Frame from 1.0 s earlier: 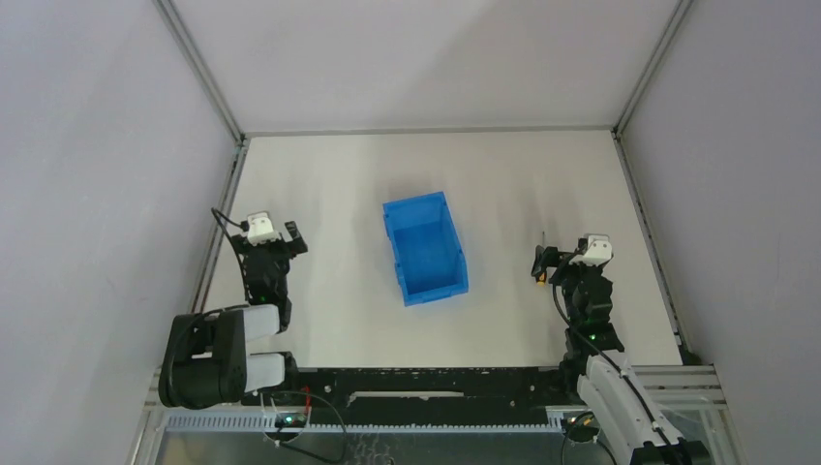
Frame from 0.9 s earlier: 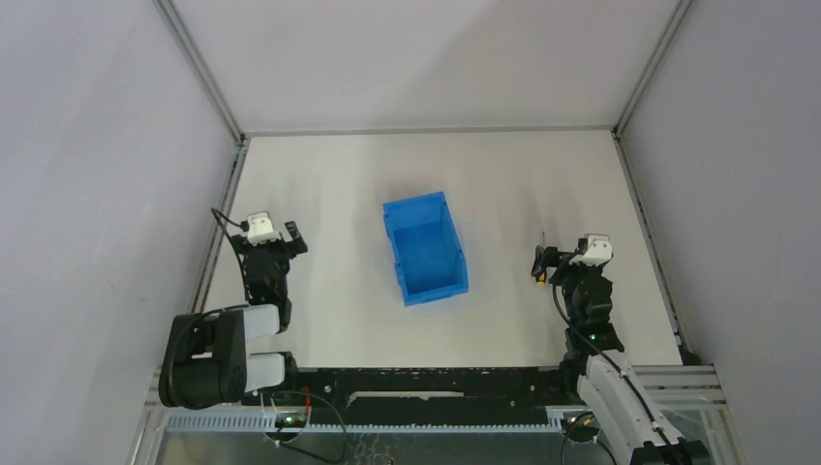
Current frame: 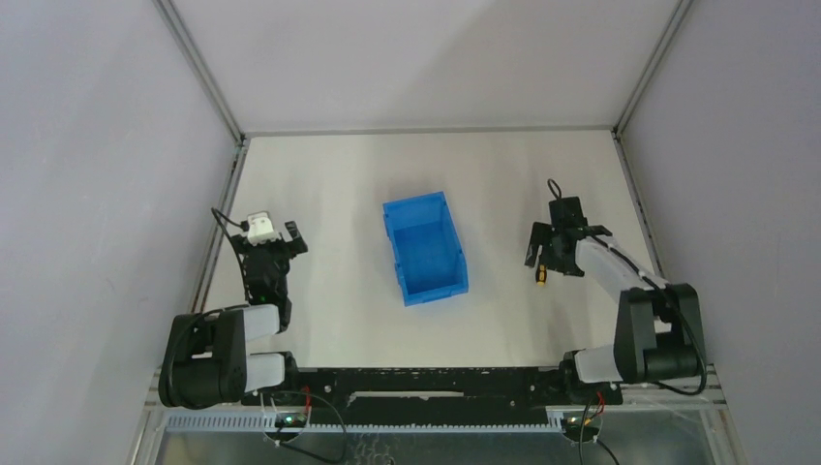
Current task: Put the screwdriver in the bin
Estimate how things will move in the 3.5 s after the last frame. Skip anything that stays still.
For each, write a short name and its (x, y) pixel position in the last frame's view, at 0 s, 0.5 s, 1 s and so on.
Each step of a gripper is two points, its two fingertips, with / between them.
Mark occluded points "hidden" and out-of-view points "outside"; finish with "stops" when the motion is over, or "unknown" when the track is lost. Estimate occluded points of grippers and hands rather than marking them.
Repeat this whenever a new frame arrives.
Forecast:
black and yellow screwdriver: (541, 261) (541, 261) (513, 218) (441, 232) (429, 261) stops
right gripper: (529, 265)/(568, 271) (537, 271)/(547, 272) (510, 234)/(520, 234) (441, 248)/(451, 246) (426, 273)/(438, 272) (418, 274)/(440, 270) (469, 242)/(516, 245) (521, 226)/(586, 239)

